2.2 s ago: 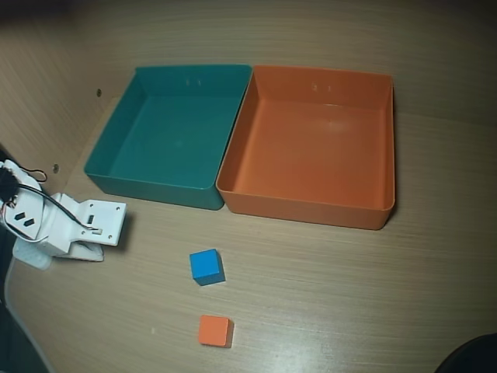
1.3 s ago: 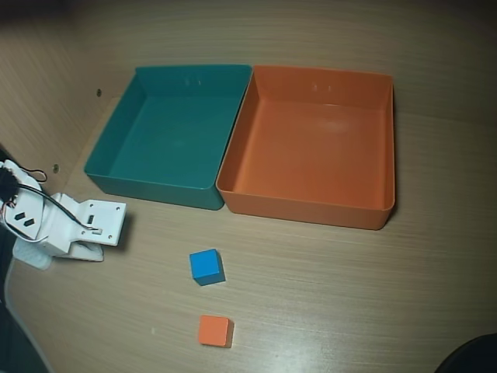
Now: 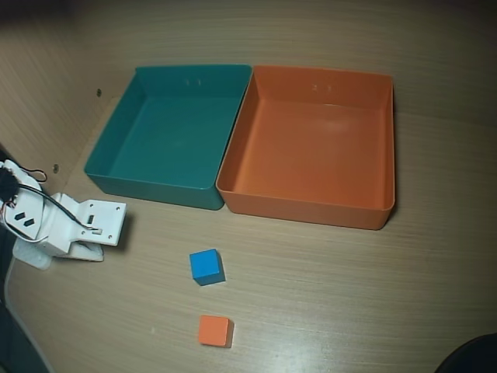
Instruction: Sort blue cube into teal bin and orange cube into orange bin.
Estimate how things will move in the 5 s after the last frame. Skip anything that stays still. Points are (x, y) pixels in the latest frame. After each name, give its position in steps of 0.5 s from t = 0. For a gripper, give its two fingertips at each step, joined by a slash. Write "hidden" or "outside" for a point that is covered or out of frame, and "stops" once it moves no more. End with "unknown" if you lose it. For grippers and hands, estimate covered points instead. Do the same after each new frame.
blue cube: (207, 267) (207, 267) (207, 267) (207, 267) (207, 267) (207, 267) (207, 267) (207, 267) (214, 266) (221, 259) (226, 209)
gripper: (101, 262)/(101, 261) (101, 262)/(101, 261) (101, 262)/(101, 261) (93, 244)/(105, 216) (143, 246)/(155, 211) (180, 264)/(180, 231) (209, 278)/(205, 246) (209, 292)/(206, 262) (209, 294)/(206, 269) (211, 287)/(209, 269) (225, 237)/(222, 218)

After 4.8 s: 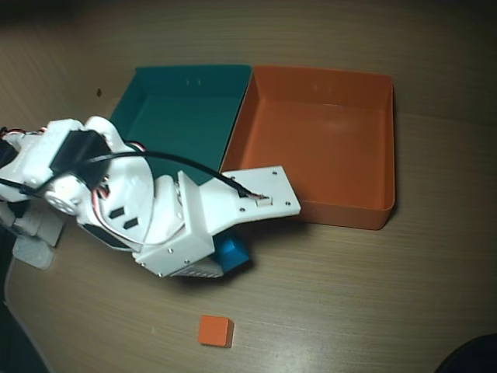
blue cube: (228, 252) (221, 145) (186, 69) (166, 109) (163, 132) (165, 152) stops
gripper: (224, 274)/(222, 253) (227, 170)/(220, 156) (196, 85)/(185, 82) (168, 127)/(157, 122) (169, 132)/(158, 127) (170, 133)/(154, 125) (171, 136)/(166, 133) (190, 143)/(190, 143) (164, 270)/(164, 269) (168, 318)/(170, 308) (207, 351)/(228, 304)

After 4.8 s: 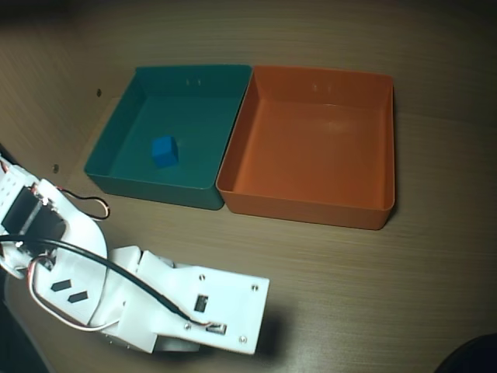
orange cube: hidden hidden hidden hidden hidden hidden (238, 248) (250, 180) (275, 116) (292, 132) (290, 152)
gripper: (197, 344)/(215, 299) (207, 361)/(228, 318) (209, 359)/(224, 321) (222, 367)/(238, 328) (224, 368)/(232, 348) (227, 366)/(235, 346) (242, 311)/(250, 284) (274, 188)/(272, 168) (305, 121)/(298, 107) (322, 136)/(314, 123) (321, 138)/(303, 110)

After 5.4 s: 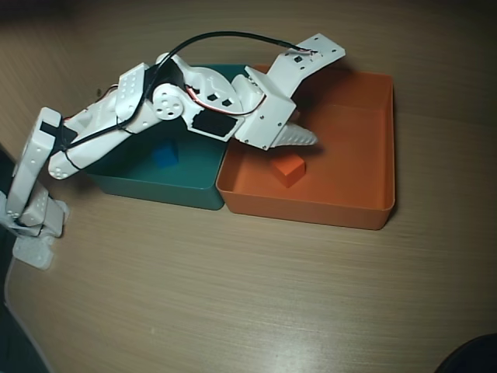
gripper: (322, 139)/(311, 121) (321, 142)/(320, 141) (238, 216)/(238, 215) (107, 292)/(107, 291) (107, 277)/(107, 276) (114, 262)/(115, 262) (103, 261)/(103, 261) stops

